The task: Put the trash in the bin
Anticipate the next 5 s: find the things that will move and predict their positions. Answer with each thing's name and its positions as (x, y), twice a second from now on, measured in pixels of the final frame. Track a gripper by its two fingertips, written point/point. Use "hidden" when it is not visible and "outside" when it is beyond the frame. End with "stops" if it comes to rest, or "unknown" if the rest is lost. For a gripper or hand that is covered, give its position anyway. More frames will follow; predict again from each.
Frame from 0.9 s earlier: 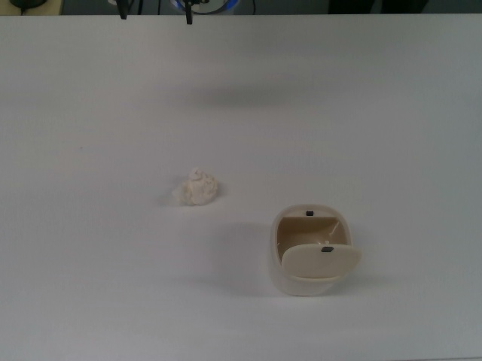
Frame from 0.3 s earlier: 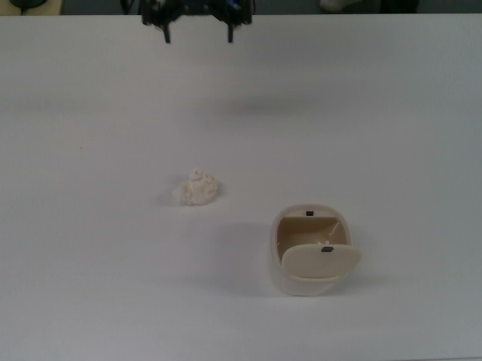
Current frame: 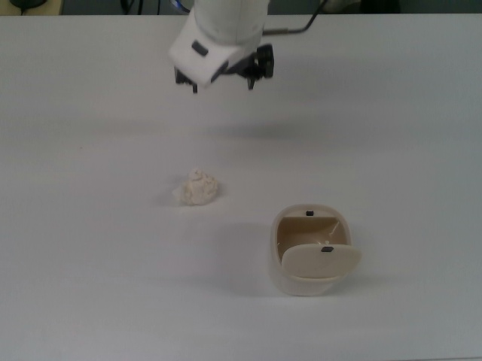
crumpled white paper ball: (197, 188) (197, 188) (198, 192) (199, 198) (199, 205) (210, 205) (246, 211) (283, 227) hidden (298, 253) (298, 253)
gripper: (198, 88)/(248, 85) (191, 147)/(237, 145) (178, 177)/(211, 177) (187, 185)/(207, 185) (197, 189)/(198, 189) (203, 188)/(204, 188) (239, 181)/(240, 181) (280, 210)/(281, 210) (301, 213)/(306, 212) (290, 209)/(323, 203) (211, 153)/(263, 152)

